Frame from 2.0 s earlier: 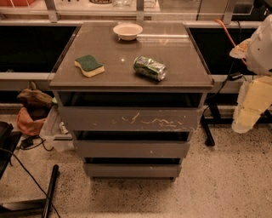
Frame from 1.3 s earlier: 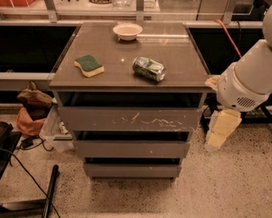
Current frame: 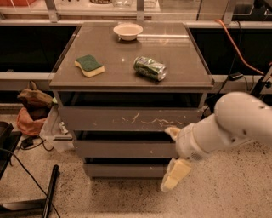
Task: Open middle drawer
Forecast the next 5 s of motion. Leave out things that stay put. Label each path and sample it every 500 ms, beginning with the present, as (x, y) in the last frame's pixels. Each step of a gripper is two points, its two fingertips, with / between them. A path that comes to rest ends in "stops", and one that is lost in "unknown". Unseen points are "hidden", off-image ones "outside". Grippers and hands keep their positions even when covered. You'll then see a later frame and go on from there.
robot gripper: (166, 130)/(164, 189) (162, 133)/(160, 190) (159, 137)/(156, 191) (147, 139)/(143, 183) (143, 140)/(138, 180) (144, 139)/(138, 176) (146, 132)/(136, 166) (148, 131)/(136, 163) (145, 132)/(133, 163) (142, 134)/(132, 166) (141, 135)/(132, 168)

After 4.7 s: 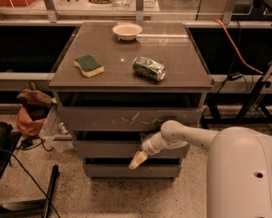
gray drawer: (132, 146) (132, 146) (132, 147) (131, 149) (131, 151) (131, 152) (131, 153) stops
robot gripper: (141, 134)/(131, 167) (141, 135)/(132, 168) (141, 137)/(132, 170) (140, 141)/(131, 175) (141, 144)/(132, 179) (141, 146)/(132, 182) (142, 150)/(133, 189) (143, 158)/(134, 196) (143, 156)/(133, 195) (147, 149)/(137, 188) (149, 148)/(140, 183)

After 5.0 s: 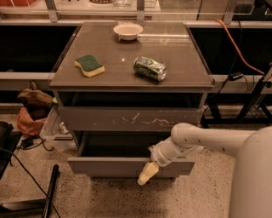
gray drawer: (131, 155) (131, 155) (131, 156) (131, 157) (131, 158) (131, 159) (131, 162) (131, 163) (131, 165) (131, 167) (131, 168)
robot gripper: (149, 148)/(140, 183) (148, 151)/(140, 185) (147, 154)/(139, 186) (147, 156)/(139, 189) (147, 158)/(139, 191) (146, 160)/(137, 195) (145, 168)/(134, 204) (145, 168)/(134, 205) (146, 172)/(133, 210) (146, 176)/(133, 214) (147, 178)/(133, 216)

